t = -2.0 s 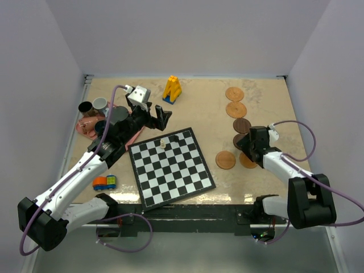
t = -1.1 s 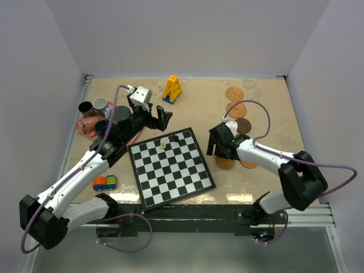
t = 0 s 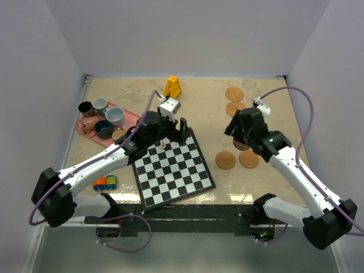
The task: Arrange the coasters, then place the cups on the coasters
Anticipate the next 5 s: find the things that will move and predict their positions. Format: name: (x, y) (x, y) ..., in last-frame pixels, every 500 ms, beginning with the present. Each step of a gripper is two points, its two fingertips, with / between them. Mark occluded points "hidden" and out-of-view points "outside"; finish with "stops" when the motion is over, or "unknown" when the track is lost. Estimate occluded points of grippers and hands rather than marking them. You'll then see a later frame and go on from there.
light wooden coaster: (226, 160) (227, 162) (227, 164) (229, 167) (234, 175) (238, 182) (238, 182) (239, 183) (247, 182) (249, 181) (250, 181)
robot's left gripper: (178, 122)/(192, 130) (211, 149)/(219, 155) (219, 151)/(223, 154) (224, 161)/(225, 162) (230, 171)/(230, 172) (229, 171)/(233, 174) (223, 182)/(233, 191) (227, 183)/(233, 193) (238, 180)/(242, 190) (236, 179)/(241, 190) (240, 184)/(245, 194)
robot's right gripper: (226, 129)/(240, 135) (243, 105)/(255, 111) (249, 97)/(263, 101) (251, 97)/(264, 101) (250, 98)/(263, 102) (249, 99)/(263, 103) (248, 99)/(262, 104) (247, 100)/(261, 104) stops

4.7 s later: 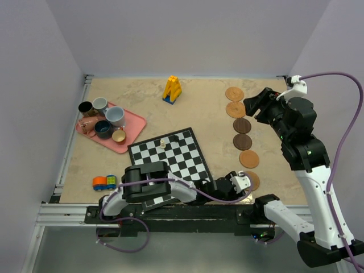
robot's left gripper: (237, 182)/(242, 193) (241, 183)/(247, 194) (242, 182)/(248, 192) (243, 180)/(249, 189) (242, 179)/(249, 187) (240, 176)/(248, 186) (235, 168)/(246, 183) (178, 117)/(196, 126) (121, 114)/(141, 116) (116, 120)/(136, 121) (115, 120)/(135, 121)
robot's right gripper: (245, 99)/(259, 103) (245, 99)/(259, 103) (245, 99)/(259, 103) (245, 100)/(259, 103) (245, 100)/(258, 104) (244, 101)/(258, 105) (243, 100)/(259, 104) (241, 102)/(262, 106) (252, 117)/(263, 121) (255, 127)/(263, 129) (253, 125)/(260, 127)

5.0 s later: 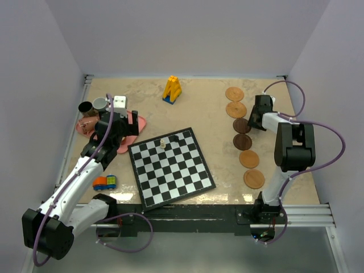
large light blue cup: hidden hidden (115, 117) (115, 117) (115, 117) (116, 116) (117, 116) (119, 116) (131, 109) (158, 102) (181, 100)
robot's left gripper: (115, 120)/(135, 121) (115, 120)/(135, 121) (106, 117)/(127, 115) (98, 111)/(113, 105) (97, 110)/(107, 104) (102, 118)/(109, 115) (104, 121)/(109, 118) (110, 116)/(111, 116) (121, 105)/(122, 105) (149, 99)/(150, 99) (173, 101)/(174, 100)
robot's right gripper: (253, 125)/(260, 127) (251, 125)/(259, 127) (251, 111)/(266, 116) (256, 85)/(271, 91) (250, 85)/(264, 91) (250, 89)/(264, 94) (250, 89)/(263, 94) (250, 89)/(264, 95) (255, 84)/(269, 90) (227, 77)/(244, 80) (193, 86)/(208, 87)

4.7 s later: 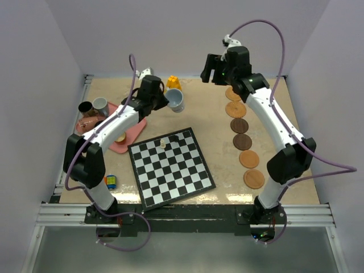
large light blue cup: (175, 100) (185, 100) (191, 99) (196, 96) (199, 99) (197, 107) (197, 109) (198, 115) (196, 120) (194, 110) (197, 107)
robot's left gripper: (165, 100)/(166, 100) (175, 101)/(176, 101) (181, 103)/(182, 102) (176, 101)/(191, 94) (165, 88)/(175, 91) (179, 100)/(188, 113) (184, 104)/(189, 113) (188, 113)/(189, 114) (184, 120)/(185, 121) (184, 113)/(185, 114) (185, 113)/(186, 115)
robot's right gripper: (203, 75)/(219, 76) (191, 96)/(205, 96) (197, 102)/(199, 102) (205, 95)/(206, 95) (206, 97)/(206, 96) (203, 104)/(203, 104) (201, 106)/(201, 106) (202, 108)/(203, 107) (198, 105)/(206, 99) (200, 104)/(205, 100) (201, 104)/(201, 104)

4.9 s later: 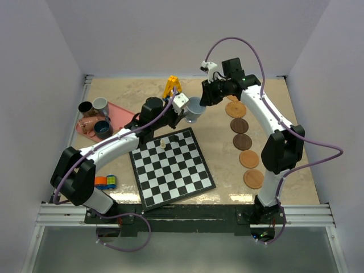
large light blue cup: (194, 109) (207, 100) (231, 83) (232, 80) (233, 83) (234, 85) stops
robot's left gripper: (184, 112)/(186, 114) (178, 99)/(193, 112) (149, 97)/(167, 100) (146, 103)/(164, 104) (142, 105)/(161, 103) stops
robot's right gripper: (200, 104)/(201, 103) (205, 98)/(205, 98) (242, 75)/(242, 75) (242, 77)/(242, 77) (242, 80)/(242, 80) (247, 80)/(247, 80) (244, 84)/(245, 85) (244, 84)/(245, 84) (245, 83)/(245, 83) (243, 82)/(247, 82) (240, 81)/(249, 82)

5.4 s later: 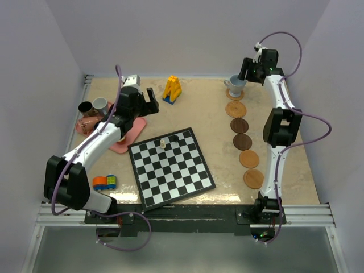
dark blue cup: (103, 129) (103, 129) (103, 129) (103, 128) (103, 127) (104, 123) (128, 110) (160, 102) (179, 102) (180, 105) (180, 107)
robot's left gripper: (139, 107)/(157, 104) (98, 116)/(113, 108) (90, 130)/(99, 124) (89, 136)/(99, 132) (93, 129)/(95, 128) (96, 128)/(97, 128) (108, 115)/(109, 115) (162, 98)/(162, 98) (171, 105)/(171, 105) (172, 108)/(173, 108) (173, 113)/(177, 111)
robot's right gripper: (239, 77)/(249, 78) (247, 57)/(258, 58) (247, 63)/(257, 65) (247, 61)/(257, 63) (247, 64)/(256, 65) (243, 65)/(252, 66) (238, 62)/(249, 63) (186, 75)/(197, 73) (182, 90)/(193, 87) (179, 99)/(189, 96) (184, 104)/(189, 102)

